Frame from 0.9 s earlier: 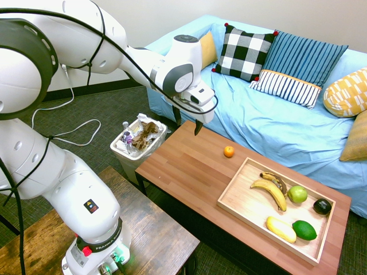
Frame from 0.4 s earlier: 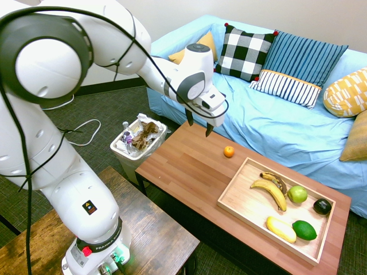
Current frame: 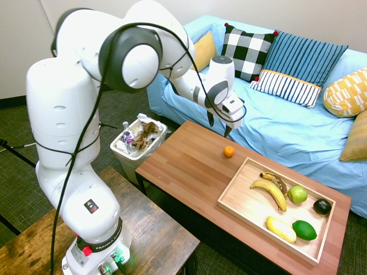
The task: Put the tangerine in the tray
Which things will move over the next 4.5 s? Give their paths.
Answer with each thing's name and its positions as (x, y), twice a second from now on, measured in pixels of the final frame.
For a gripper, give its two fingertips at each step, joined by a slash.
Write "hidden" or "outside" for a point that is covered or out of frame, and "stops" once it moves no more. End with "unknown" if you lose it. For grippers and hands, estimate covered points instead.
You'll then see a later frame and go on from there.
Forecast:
small orange tangerine: (229, 151) (229, 151) (229, 151) (229, 151) (229, 151) (234, 147) (240, 171) (245, 196) (243, 197) (241, 199)
gripper: (226, 136)/(214, 126) (236, 144)/(225, 135) (236, 156)/(226, 147) (235, 158)/(226, 149) (235, 157)/(226, 149) (237, 151)/(232, 146) (261, 179)/(256, 173) (246, 201)/(241, 194) (245, 203)/(241, 196) (248, 205)/(242, 196)

